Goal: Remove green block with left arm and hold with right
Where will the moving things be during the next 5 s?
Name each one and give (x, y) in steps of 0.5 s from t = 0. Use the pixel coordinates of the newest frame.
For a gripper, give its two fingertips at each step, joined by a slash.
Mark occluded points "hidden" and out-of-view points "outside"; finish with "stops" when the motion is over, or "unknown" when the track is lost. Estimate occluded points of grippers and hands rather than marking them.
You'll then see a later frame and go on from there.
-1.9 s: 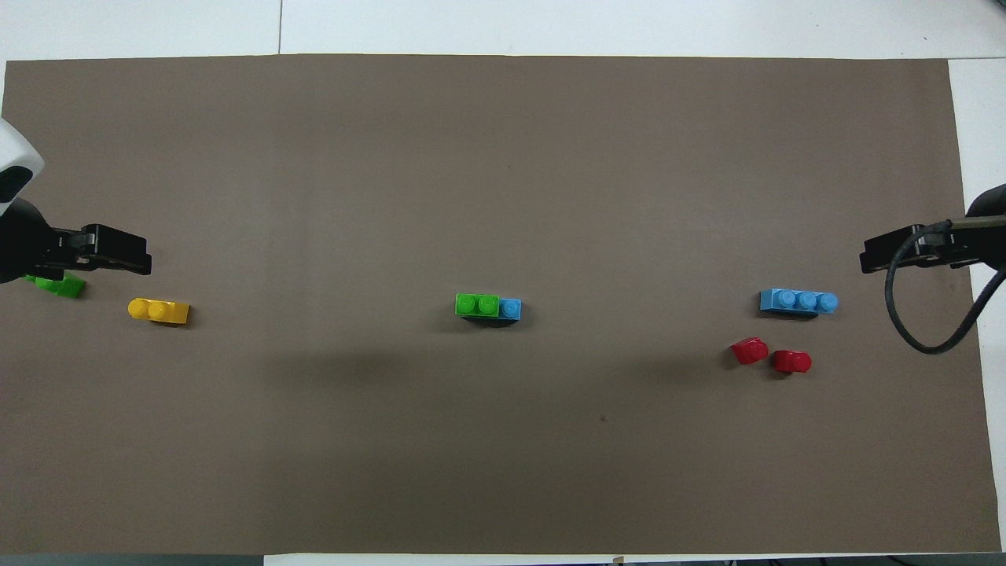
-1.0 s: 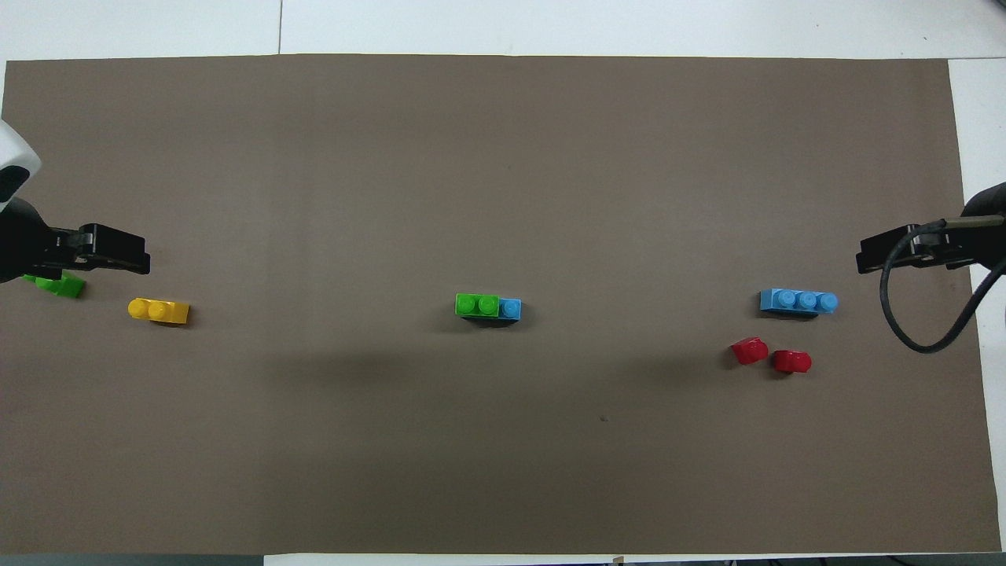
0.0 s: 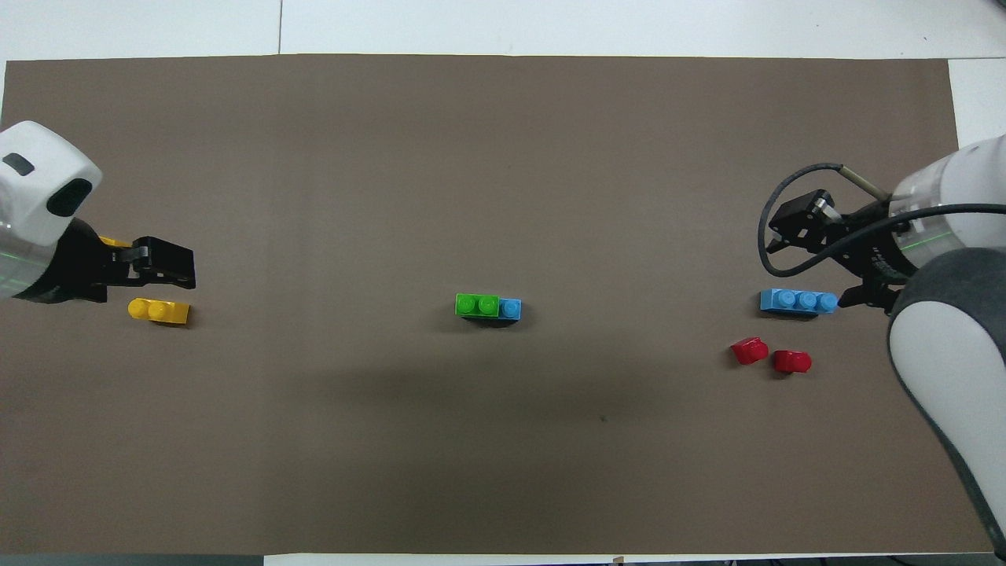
robot's left gripper: (197, 279)/(114, 295) (304, 277)/(238, 324) (385, 275)/(354, 344) (436, 276)/(425, 343) (454, 267)/(453, 330) (456, 266)/(459, 327) (467, 277)/(470, 335) stops
robot's right gripper: (828, 297)/(764, 246) (715, 319)/(679, 252) (649, 323)/(639, 252) (593, 331)/(589, 263) (560, 338)/(559, 275) (542, 345)/(544, 284) (533, 343)/(536, 285) (523, 344)/(526, 288) (518, 344)/(522, 288) (508, 348)/(512, 294) (508, 340)/(512, 297)

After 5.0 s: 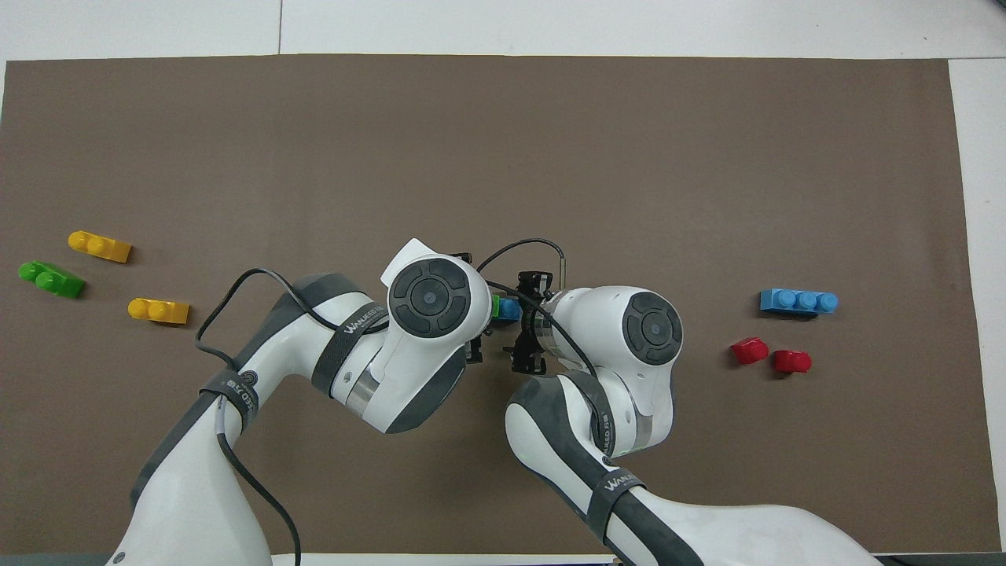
green block: (478, 305) (476, 311) hidden hidden (464, 304) (404, 284) (307, 256) (235, 249) (209, 245) stops
long blue block: (489, 310) (487, 316) (487, 315) (487, 314) (488, 311) (529, 283) (616, 241) (686, 236) (726, 244) (730, 252) (726, 257)
robot's left gripper: (466, 279)/(472, 336) (466, 279)/(472, 336) (466, 290)/(469, 323) (469, 297)/(469, 318) (456, 289)/(457, 313) (393, 267)/(393, 291) (302, 239)/(298, 262) (219, 233)/(209, 255) (193, 226)/(183, 245) (206, 222)/(197, 241) (202, 221)/(193, 240)
robot's right gripper: (508, 338)/(512, 298) (507, 327)/(510, 306) (507, 327)/(509, 307) (508, 324)/(510, 304) (508, 324)/(510, 304) (536, 292)/(536, 270) (634, 246)/(632, 223) (716, 244)/(712, 222) (748, 251)/(745, 231) (746, 257)/(743, 237) (742, 270)/(737, 238)

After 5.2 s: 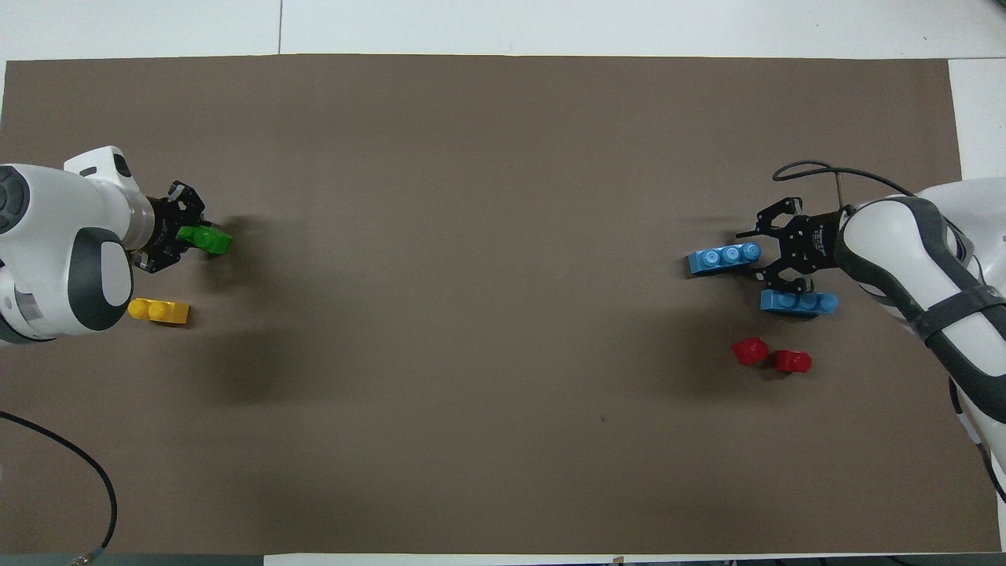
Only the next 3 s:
robot's left gripper: (201, 221)/(192, 240) (199, 207)/(177, 244) (185, 187)/(152, 236) (157, 209)/(96, 243) (132, 250)/(54, 266) (125, 262)/(40, 272) (122, 266)/(36, 271)
robot's right gripper: (744, 278)/(737, 231) (772, 269)/(758, 210) (853, 253)/(805, 203) (929, 262)/(854, 251) (977, 255)/(893, 262) stops

